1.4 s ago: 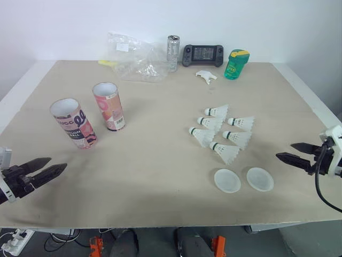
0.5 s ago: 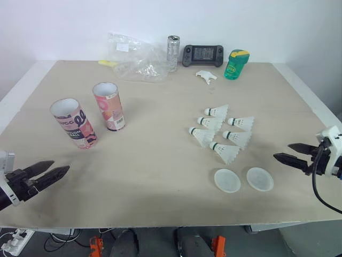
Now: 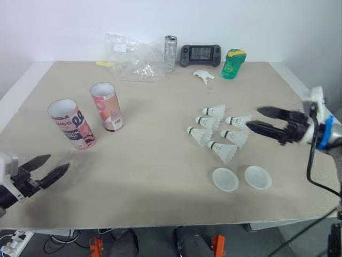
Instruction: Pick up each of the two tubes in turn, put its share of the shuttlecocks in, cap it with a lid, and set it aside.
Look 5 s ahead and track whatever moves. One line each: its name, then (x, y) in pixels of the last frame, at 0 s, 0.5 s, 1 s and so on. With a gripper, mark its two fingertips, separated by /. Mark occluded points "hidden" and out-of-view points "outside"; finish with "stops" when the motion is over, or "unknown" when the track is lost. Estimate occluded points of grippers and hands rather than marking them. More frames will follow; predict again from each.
pink tube with dark lettering: (74, 124) (76, 123) (78, 122) (80, 120) (87, 130) (100, 146) (112, 163) stops
white shuttlecock: (224, 152) (225, 152) (227, 153) (228, 153) (228, 153) (228, 153) (228, 153) (225, 153) (224, 146) (219, 133) (160, 146)
left gripper: (51, 155)/(69, 164) (61, 147)/(81, 155) (71, 139)/(92, 147) (82, 131)/(103, 138) (86, 138)/(103, 147) (93, 151)/(103, 166) (100, 164)/(104, 186) stops
right gripper: (256, 109)/(245, 124) (231, 114)/(221, 132) (206, 119)/(196, 139) (180, 123)/(172, 147) (195, 132)/(186, 154) (222, 146)/(210, 164) (248, 160)/(234, 175) (232, 152)/(215, 164) (226, 150)/(222, 152) (223, 137)/(219, 140) (170, 144)/(167, 154)

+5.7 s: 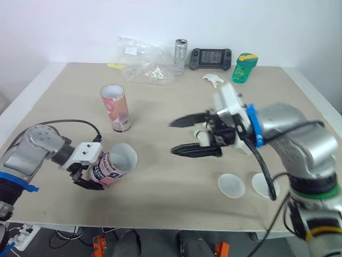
pink tube with dark lettering: (113, 165) (110, 169) (108, 170) (109, 170) (111, 169) (113, 168) stops
white shuttlecock: (206, 139) (205, 139) (203, 138) (191, 140) (164, 148) (137, 157) (121, 163) stops
white shuttlecock: (243, 143) (240, 142) (240, 141) (241, 141) hidden hidden hidden hidden (245, 143) (247, 145) (204, 142)
left gripper: (102, 167)/(104, 189) (98, 171)/(101, 194) (97, 173)/(100, 196) (98, 173)/(101, 196) (100, 172)/(102, 195) (102, 170)/(104, 194) stops
right gripper: (169, 125)/(170, 151) (208, 144)/(198, 158) (205, 140)/(196, 146) (190, 137)/(188, 143) (169, 138)/(173, 154) (149, 139)/(158, 164) (151, 141)/(161, 168) (189, 145)/(193, 162) (227, 149)/(225, 156) (248, 151)/(244, 154) (212, 147)/(209, 152)

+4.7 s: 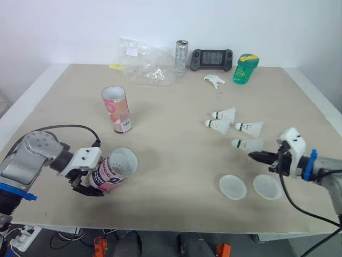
pink tube with dark lettering: (113, 170) (116, 169) (115, 168) (115, 168) (114, 167) (117, 164) (125, 159) (133, 154) (149, 153) (162, 157) (163, 158)
white shuttlecock: (248, 146) (175, 140) (146, 148) (137, 152) (127, 155) (123, 155) (129, 150) (136, 144) (151, 143) (163, 149) (163, 149)
left gripper: (102, 172)/(105, 195) (104, 170)/(106, 193) (104, 170)/(106, 193) (103, 170)/(106, 193) (103, 170)/(106, 193) (108, 168)/(110, 191) (120, 163)/(122, 186) (133, 159)/(134, 181) (151, 158)/(154, 179) (164, 161)/(168, 183) (165, 162)/(169, 183)
right gripper: (251, 152)/(248, 154) (186, 143)/(183, 150) (158, 148)/(157, 154) (144, 151)/(143, 156) (129, 154)/(130, 158) (132, 153)/(135, 159) (162, 149)/(167, 160) (192, 144)/(199, 161) (219, 150)/(228, 172) (226, 164)/(237, 186) (226, 172)/(231, 183)

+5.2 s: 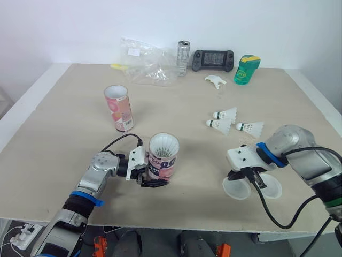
round white plastic lid: (237, 187) (202, 153) (168, 131) (168, 136) (168, 141) (168, 144) (169, 144) (174, 147) (167, 146) (165, 145) (165, 148)
right gripper: (227, 176)/(228, 179) (194, 138)/(195, 143) (158, 116)/(159, 120) (157, 122)/(159, 126) (157, 128)/(159, 131) (157, 132)/(159, 135) (158, 133)/(160, 137) (163, 135)/(166, 138) (150, 125)/(162, 143) (161, 137)/(165, 145) (160, 142)/(162, 147)

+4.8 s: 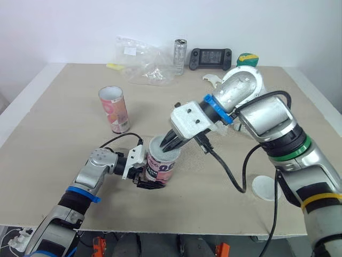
pink tube with dark lettering: (162, 160) (162, 161) (162, 161) (159, 161) (158, 161) (158, 161) (157, 160) (153, 159) (161, 150) (206, 143) (260, 136)
round white plastic lid: (165, 148) (165, 148) (164, 149) (160, 148) (158, 149) (158, 149) (158, 148) (153, 146) (161, 137) (211, 128) (270, 118)
left gripper: (163, 163)/(166, 186) (163, 163)/(166, 186) (163, 163)/(166, 187) (158, 162)/(160, 188) (143, 160)/(145, 188) (127, 162)/(132, 192) (118, 163)/(126, 193) (122, 161)/(130, 192) (128, 160)/(137, 190) (143, 147)/(152, 177) (160, 132)/(169, 160)
right gripper: (160, 147)/(162, 152) (159, 135)/(162, 140) (184, 145)/(187, 165) (189, 153)/(188, 179) (181, 158)/(178, 183) (169, 158)/(166, 183) (163, 157)/(158, 183) (158, 157)/(152, 184) (162, 153)/(156, 172) (202, 146)/(195, 160) (252, 138)/(242, 149)

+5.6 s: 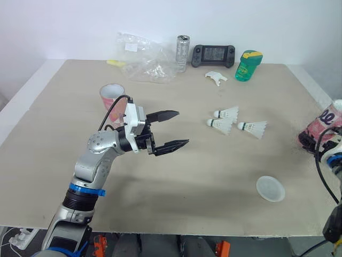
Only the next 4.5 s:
pink and orange tube: (115, 109) (115, 109) (117, 108) (121, 106) (122, 105) (124, 104) (127, 104) (136, 110) (142, 142) (134, 152)
left gripper: (180, 113)/(189, 140) (171, 120)/(182, 145) (134, 145)/(149, 158) (102, 138)/(123, 142) (111, 125)/(132, 129) (118, 117)/(140, 121) (121, 116)/(142, 120) (131, 121)/(147, 129) (134, 145)/(141, 163) (123, 152)/(127, 172)
right gripper: (311, 129)/(298, 137) (310, 138)/(294, 146) (282, 141)/(266, 148) (212, 129)/(202, 147) (208, 132)/(197, 151) (208, 129)/(195, 148) (211, 120)/(198, 139) (229, 119)/(212, 135) (243, 130)/(224, 140) (227, 128)/(210, 133)

